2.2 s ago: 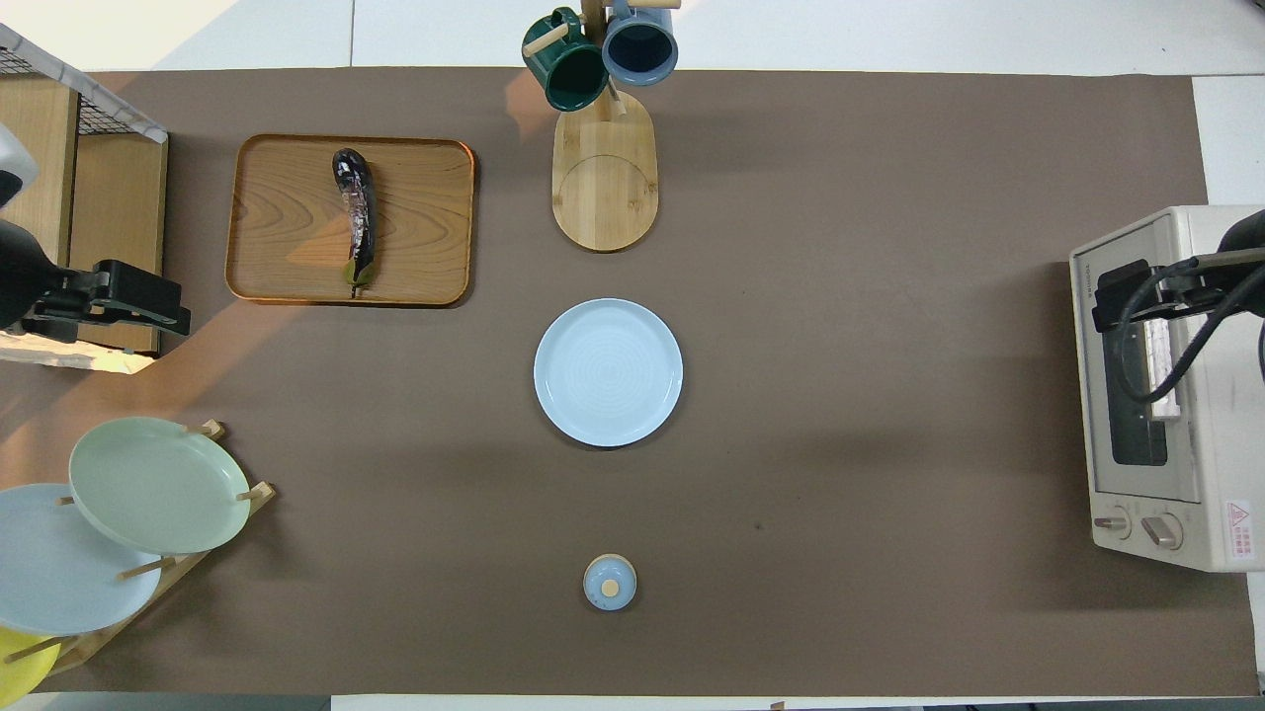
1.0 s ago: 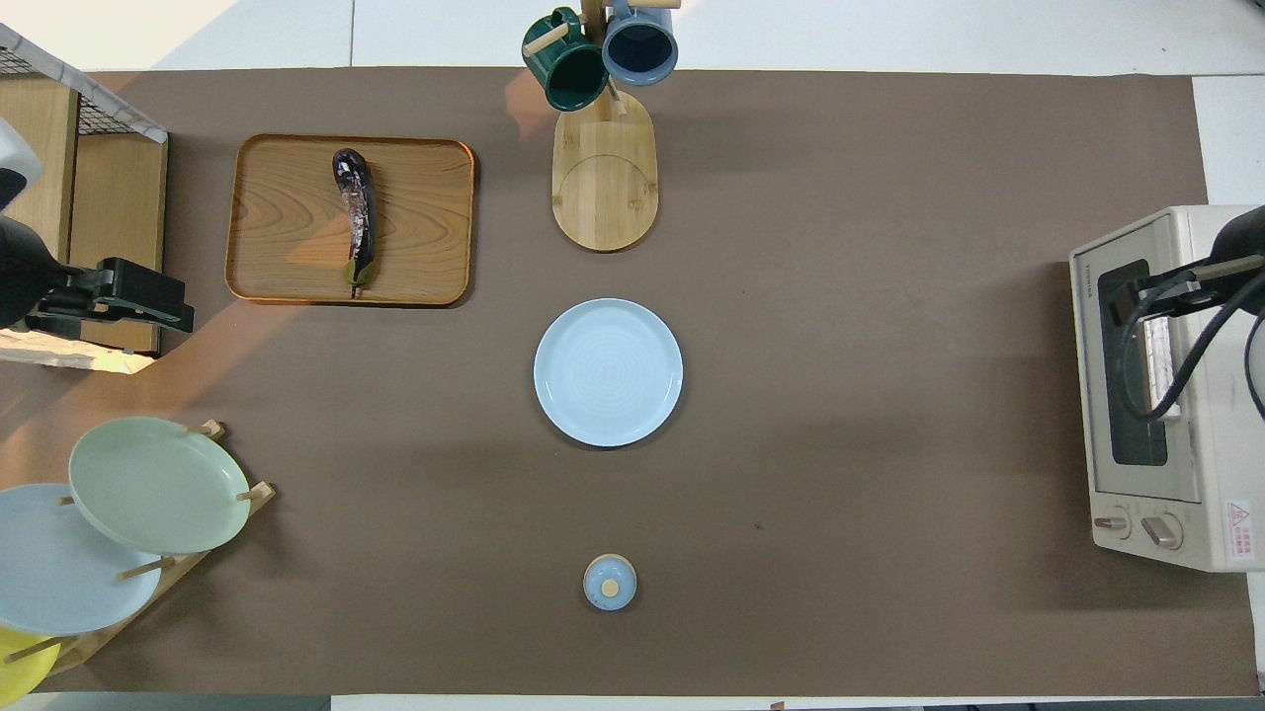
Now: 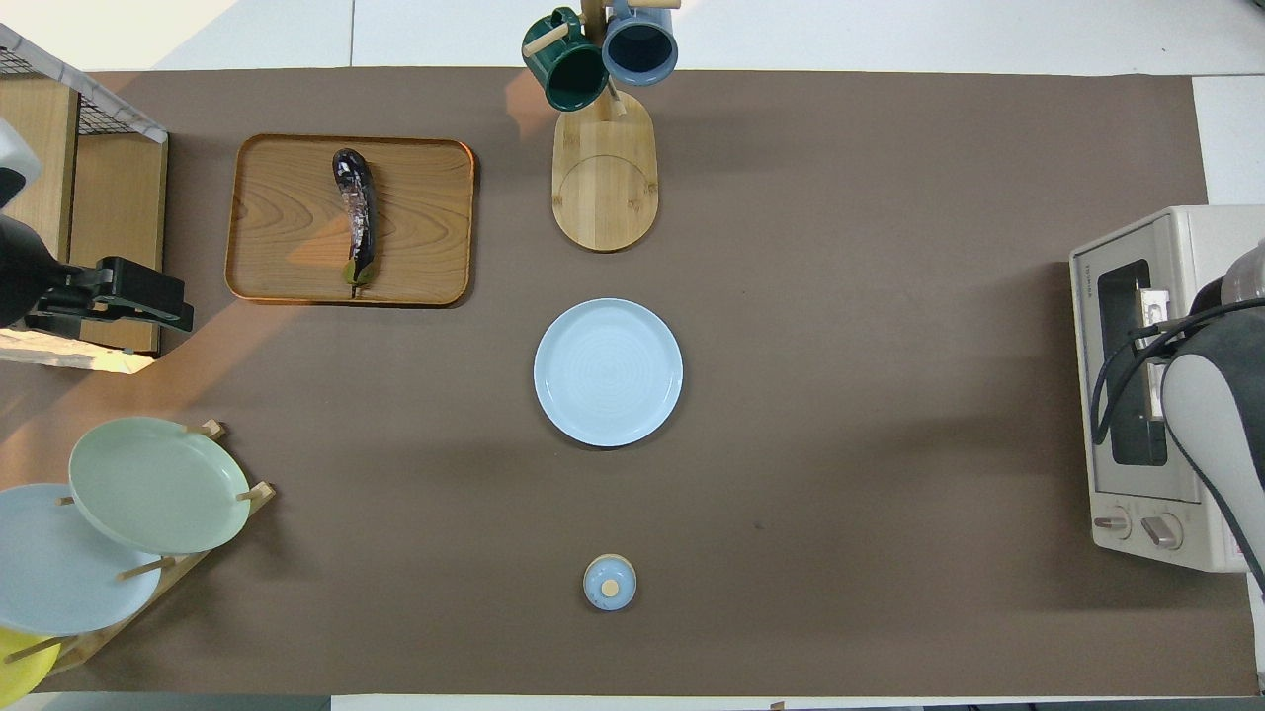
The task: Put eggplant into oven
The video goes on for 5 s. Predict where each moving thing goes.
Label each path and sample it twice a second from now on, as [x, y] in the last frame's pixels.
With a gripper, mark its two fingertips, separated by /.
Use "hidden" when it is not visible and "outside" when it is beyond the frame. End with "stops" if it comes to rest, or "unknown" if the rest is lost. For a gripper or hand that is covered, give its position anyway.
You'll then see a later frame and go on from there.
purple eggplant: [358, 217] [358, 217] [358, 217] [358, 217] [358, 217] [358, 217] [358, 217] [364, 217] [372, 206] [471, 249] [555, 309]
oven door with glass window: [1135, 363] [1133, 363] [1088, 365] [1037, 369] [1024, 371] stops
robot's left gripper: [179, 316]/[72, 324] [181, 297]/[74, 305] [235, 256]/[140, 264] [329, 221]/[254, 227] [386, 221]/[320, 219] [386, 224]/[332, 221] [386, 228]/[335, 225] [372, 227]/[353, 226] [384, 219]/[365, 220] [495, 261]/[474, 263] [591, 334]/[570, 335]
robot's right gripper: [1162, 353]/[1161, 353] [1150, 359]/[1149, 360] [1060, 361]/[1059, 362] [965, 363]/[964, 363] [946, 359]/[946, 359] [937, 339]/[937, 339] [1010, 353]/[996, 354] [1092, 358]/[1072, 358] [1111, 356]/[1058, 356] [1144, 354]/[1041, 354] [1140, 353]/[1037, 356]

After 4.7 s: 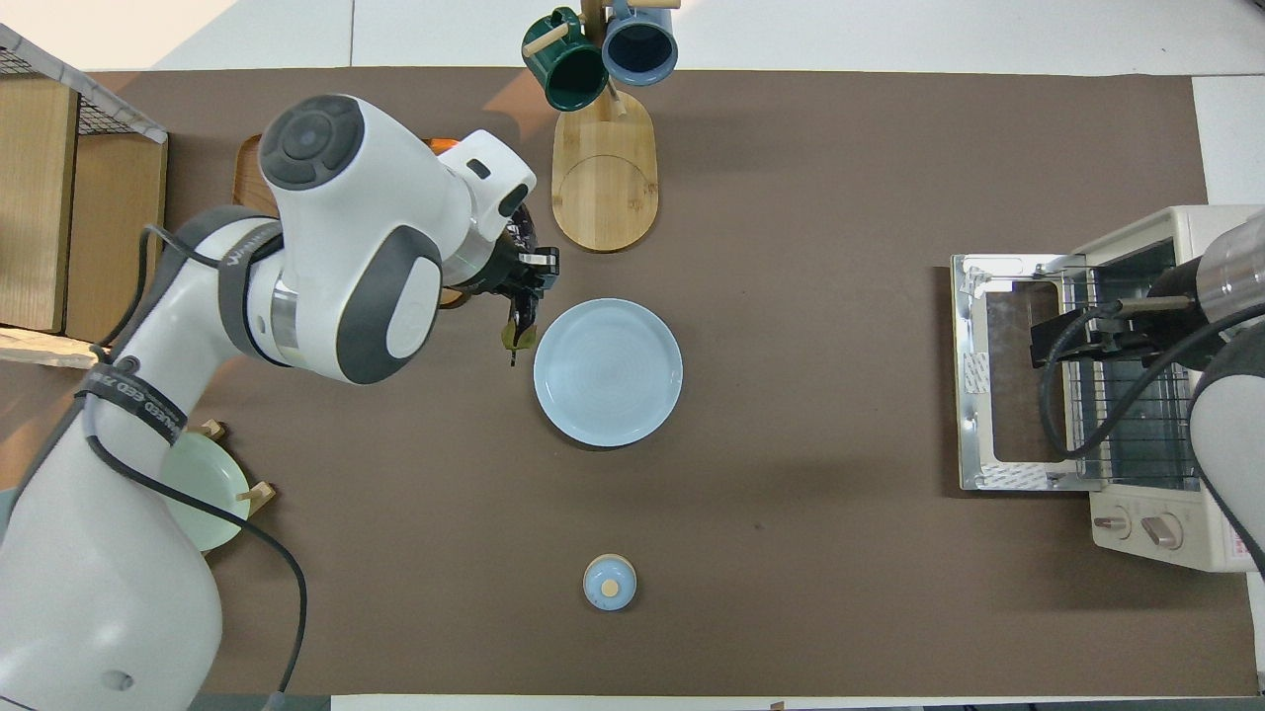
purple eggplant: [520, 273] [580, 334] [615, 371] [615, 371] [615, 371] [615, 371] [615, 371] [615, 371] [618, 370] [670, 358] [775, 343]
light blue plate: [609, 371] [609, 371] [609, 371] [609, 371] [609, 371] [609, 371] [609, 371] [609, 371] [612, 370] [653, 353] [752, 336]
robot's left gripper: [537, 284]/[516, 286] [612, 363]/[592, 363] [621, 379]/[601, 379] [602, 339]/[542, 345] [406, 244]/[324, 254] [267, 293]/[173, 298] [236, 351]/[137, 358] [234, 334]/[134, 340] [213, 327]/[111, 335] stops
robot's right gripper: [1142, 354]/[1040, 355] [1138, 353]/[1035, 356] [1133, 353]/[1031, 357] [1124, 346]/[1021, 351] [895, 334]/[799, 343] [644, 324]/[564, 323] [569, 335]/[494, 331] [557, 367]/[522, 367] [559, 374]/[534, 373] [568, 370]/[563, 371] [654, 345]/[652, 345]

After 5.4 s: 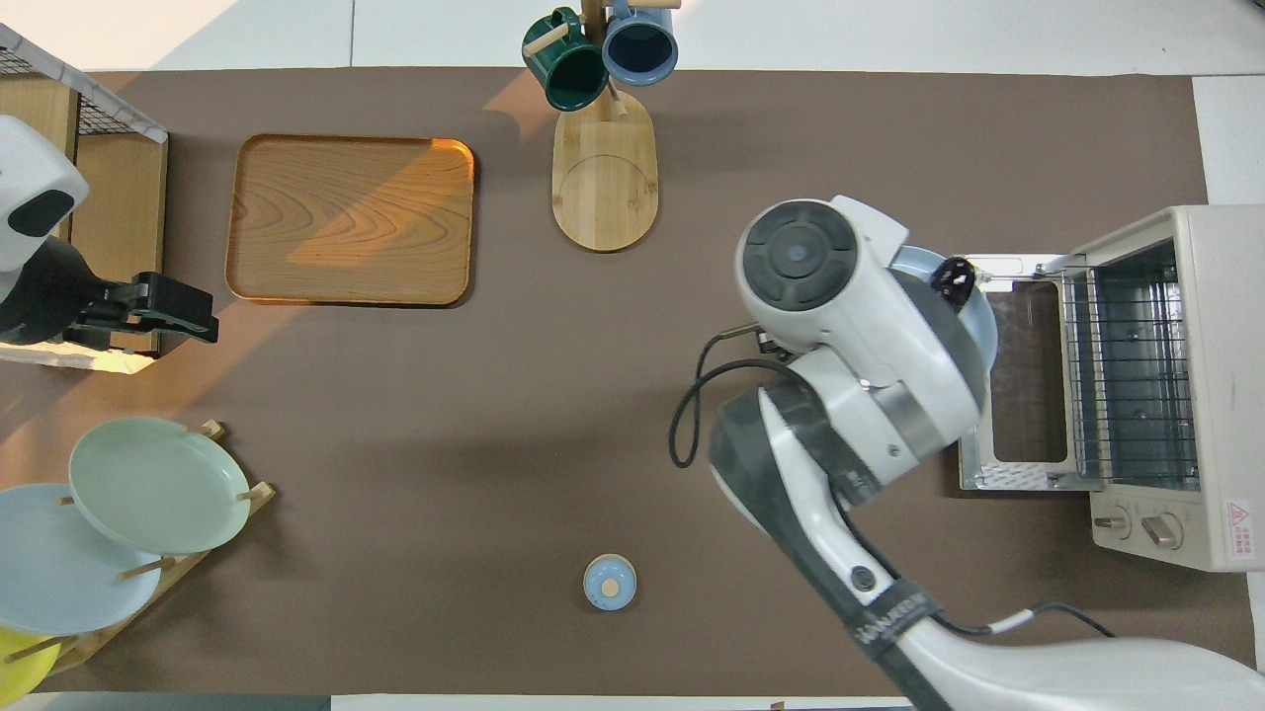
purple eggplant: [939, 328] hidden hidden hidden hidden hidden [1156, 363] [1156, 363] [1156, 363] hidden hidden
light blue plate: [917, 324] hidden [1117, 359] [1122, 359] hidden hidden [1136, 365] [1136, 365] [1136, 365] hidden [1166, 365]
oven door with glass window: [1024, 371] [1024, 371] [1024, 371] [1024, 371] [1024, 371] [1024, 371] [1024, 371] [1024, 371] [1029, 370] [1072, 366] [1124, 364]
robot's right gripper: [830, 337]/[827, 337] [980, 380]/[977, 380] [1051, 376]/[1049, 377] [1064, 377]/[1061, 378] [1070, 368]/[1036, 376] [930, 362]/[929, 362] [928, 380]/[927, 381] [937, 384]/[936, 384] [951, 384]/[950, 384] [1042, 352]/[1041, 352] [1153, 351]/[1152, 352]

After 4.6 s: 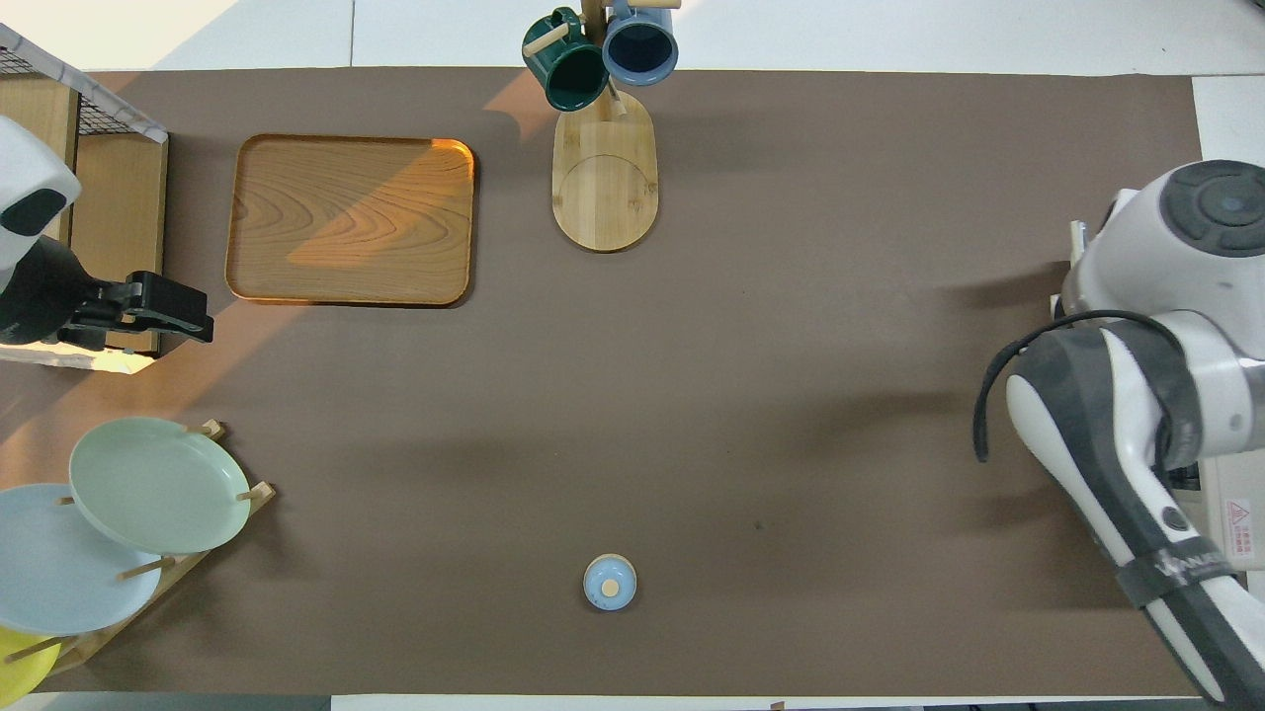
oven door with glass window: [1085, 365] [1131, 364] stops
robot's right gripper: [1068, 350]/[1067, 350] [1149, 355]/[1145, 356] [1200, 304]/[1121, 324] [1198, 324]/[1098, 342] [1189, 334]/[1089, 348] [1217, 335]/[1114, 343] [1212, 332]/[1107, 337] stops

